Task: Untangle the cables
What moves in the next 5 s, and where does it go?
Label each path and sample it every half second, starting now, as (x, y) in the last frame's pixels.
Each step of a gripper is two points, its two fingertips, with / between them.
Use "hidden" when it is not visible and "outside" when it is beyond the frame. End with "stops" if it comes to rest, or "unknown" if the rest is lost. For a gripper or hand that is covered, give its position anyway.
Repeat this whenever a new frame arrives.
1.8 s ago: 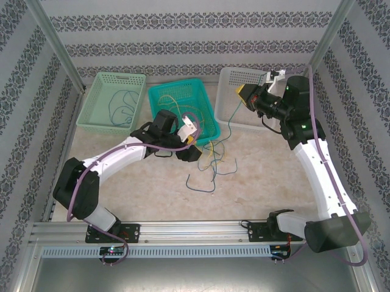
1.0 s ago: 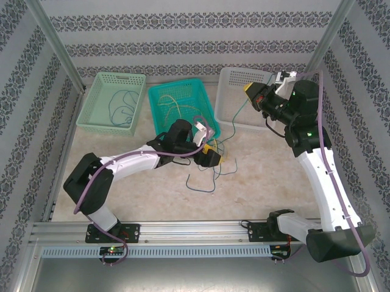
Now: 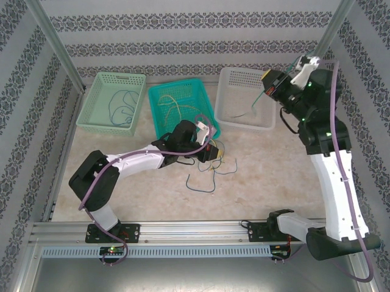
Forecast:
green cable: (269, 89) (275, 83) (266, 88) (251, 101) (250, 108) stops
robot's left gripper: (220, 153)/(220, 153) (217, 156)/(217, 156) (217, 157)/(217, 157) (217, 156)/(217, 157) (218, 153)/(219, 154) (218, 153)/(218, 153) (218, 151)/(219, 151) (219, 150)/(219, 150) (218, 149)/(219, 150) (219, 147)/(219, 147) (220, 144)/(220, 144)
robot's right gripper: (265, 74)/(266, 74) (273, 75)/(274, 75) (262, 71)/(263, 71) (240, 80)/(259, 88) (238, 76)/(258, 81) (230, 113)/(243, 117) (224, 150)/(234, 151) (217, 155)/(227, 153) (218, 156)/(228, 152) (215, 160)/(222, 157) (215, 154)/(215, 154)

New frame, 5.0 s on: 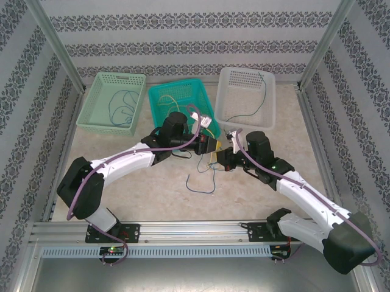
green cable: (214, 151) (229, 136) (236, 129) (238, 121) (242, 109) (245, 97) (238, 106) (230, 109) stops
yellow cable: (213, 148) (214, 149) (209, 155) (207, 159) (207, 160) (208, 162) (208, 162) (208, 144) (194, 111) (194, 97) (190, 102)
long blue cable: (215, 161) (215, 161) (215, 161) (215, 161) (215, 161) (215, 161) (215, 161) (212, 161) (199, 161) (200, 160) (196, 162)
robot's left gripper: (219, 144)/(220, 144) (213, 148)/(216, 150) (209, 149)/(209, 149) (210, 156)/(211, 157) (209, 159)/(210, 159) (209, 159)/(210, 159) (210, 157)/(210, 158) (211, 133)/(212, 134) (199, 91)/(200, 91) (196, 87)/(196, 87) (186, 82)/(186, 82)
robot's right gripper: (215, 154)/(215, 154) (235, 150)/(235, 149) (237, 144)/(237, 144) (241, 137)/(241, 137) (250, 114)/(250, 114) (245, 103)/(246, 103) (236, 98)/(254, 102) (237, 114)/(256, 118) (235, 122)/(254, 126) (227, 133)/(243, 136) (218, 148)/(233, 151)

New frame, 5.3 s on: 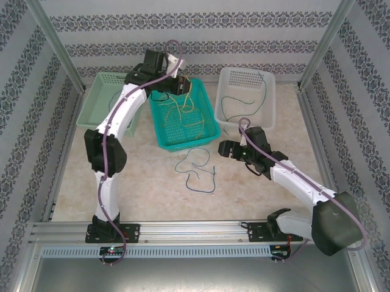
yellow cable: (183, 100) (187, 117) (190, 131) stops
long blue cable: (194, 163) (194, 163) (194, 163) (194, 163) (194, 163) (194, 163) (203, 151) (212, 136) (202, 131) (192, 126) (182, 127)
robot's left gripper: (190, 87)/(190, 87) (175, 102)/(191, 105) (157, 94)/(178, 99) (152, 117)/(172, 121) (151, 126)/(170, 128) (145, 129)/(164, 128) (146, 128)/(165, 127) (160, 122)/(176, 128) (171, 111)/(185, 122) (171, 106)/(183, 121) (180, 107)/(188, 119)
robot's right gripper: (221, 147)/(237, 150) (223, 152)/(237, 155) (207, 158)/(222, 159) (199, 169)/(214, 169) (195, 169)/(206, 161) (199, 172)/(202, 169) (201, 150)/(201, 150) (209, 122)/(209, 122) (194, 110)/(194, 110) (191, 114)/(191, 114) (190, 116)/(190, 116)

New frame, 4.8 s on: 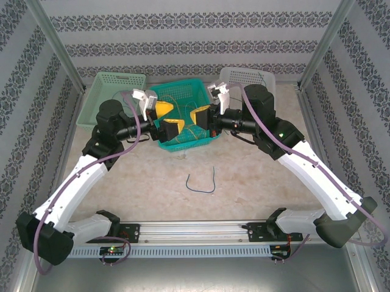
long blue cable: (186, 123) (180, 123) (155, 106) (115, 91) (107, 90) (109, 102) (114, 116) stops
short blue cable: (202, 184) (202, 184) (202, 184) (202, 184) (202, 184) (202, 184) (202, 184) (197, 177) (178, 146) (158, 123) (150, 116)
robot's left gripper: (173, 107)/(184, 122) (184, 109)/(189, 117) (156, 92)/(156, 92) (107, 70)/(107, 70) (88, 60)/(88, 60) (92, 77)/(102, 75) (99, 104)/(115, 94) (108, 107)/(127, 100) (111, 108)/(133, 105) (121, 115)/(140, 111) (134, 116)/(148, 110)
robot's right gripper: (192, 115)/(192, 115) (187, 118)/(187, 117) (200, 124)/(219, 119) (216, 155)/(228, 154) (216, 171)/(225, 171) (213, 184)/(221, 183) (210, 183)/(217, 182) (209, 178)/(209, 178) (193, 142)/(193, 142) (167, 118)/(167, 118) (161, 115)/(161, 115)

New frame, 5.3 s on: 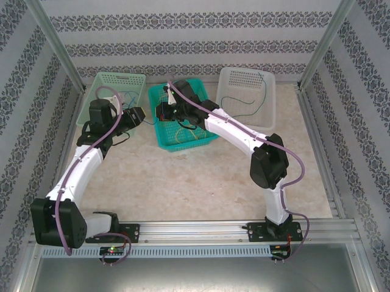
short blue cable: (146, 113) (124, 104) (120, 107) (125, 107) (141, 101) (144, 105) (141, 107) (138, 109) (123, 89) (108, 81) (118, 113)
robot's left gripper: (140, 114)/(144, 112) (117, 92)/(117, 92) (110, 97)/(110, 97) (113, 104)/(114, 104) (138, 95)/(139, 95) (142, 103)/(142, 103) (138, 104)/(139, 104) (127, 104)/(127, 104) (112, 84)/(112, 84) (97, 78)/(98, 78) (104, 103)/(115, 97)
robot's right gripper: (158, 113)/(158, 113) (158, 117)/(177, 117) (192, 134)/(211, 135) (198, 133)/(217, 136) (157, 116)/(174, 119) (149, 104)/(165, 108) (157, 101)/(157, 101) (148, 108)/(148, 108) (167, 93)/(165, 107) (190, 109)/(197, 121) (220, 123)/(234, 133)

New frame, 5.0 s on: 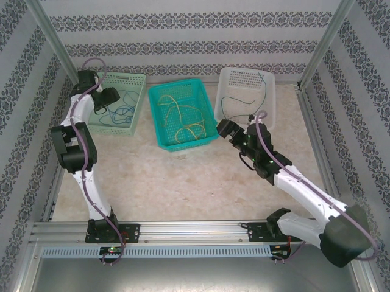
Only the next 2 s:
robot's left gripper: (104, 103)/(116, 97) (87, 98)/(107, 88) (97, 135)/(118, 128) (103, 134)/(125, 131) (111, 139)/(133, 138)
robot's right gripper: (220, 123)/(234, 134) (246, 139)/(265, 147) (255, 146)/(277, 147) (256, 134)/(277, 135) (255, 133)/(276, 134)

